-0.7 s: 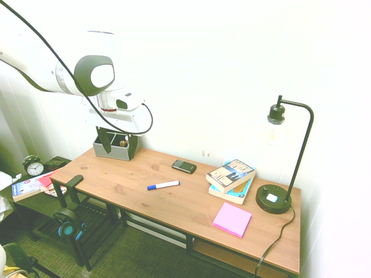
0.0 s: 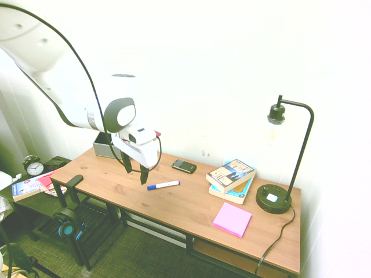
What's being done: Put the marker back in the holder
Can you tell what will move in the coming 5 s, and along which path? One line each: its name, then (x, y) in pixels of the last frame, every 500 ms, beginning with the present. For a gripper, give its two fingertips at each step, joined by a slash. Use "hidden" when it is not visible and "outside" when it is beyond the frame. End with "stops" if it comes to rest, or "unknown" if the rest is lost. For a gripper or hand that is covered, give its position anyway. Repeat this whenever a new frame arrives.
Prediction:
white marker with blue cap: (163, 185) (163, 185) (163, 185) (163, 186) (157, 182) (142, 171) (124, 158) (106, 145) (100, 141) stops
gripper: (144, 182)/(131, 172) (161, 195)/(152, 182) (163, 193)/(155, 181) (161, 189)/(157, 184) (160, 189)/(158, 185) (124, 148)/(123, 147) (99, 133)/(99, 131) (95, 140)/(95, 138) (95, 139)/(95, 138) (96, 142)/(95, 137) (86, 140)/(76, 129)

